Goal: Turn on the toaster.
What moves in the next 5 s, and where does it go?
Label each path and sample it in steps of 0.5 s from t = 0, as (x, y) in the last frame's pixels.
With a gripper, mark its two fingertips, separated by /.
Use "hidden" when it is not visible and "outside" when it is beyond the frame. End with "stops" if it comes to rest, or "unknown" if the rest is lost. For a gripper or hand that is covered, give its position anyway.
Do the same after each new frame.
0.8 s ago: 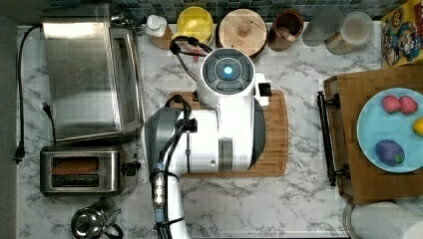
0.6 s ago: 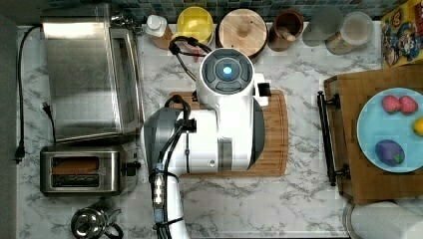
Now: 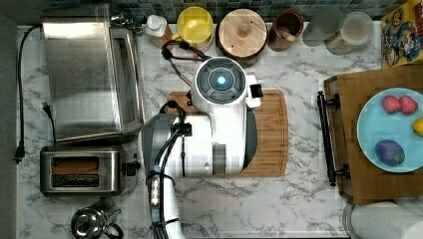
gripper: (214, 112)/(208, 109) (186, 122)/(180, 121) (150, 143)/(143, 142) (143, 166)/(137, 165) (139, 177)/(133, 177) (134, 177)/(128, 177) (138, 174)/(133, 175) (137, 174)/(132, 175) (136, 173)/(131, 173) (142, 172)/(137, 173) (147, 173)/(142, 173)

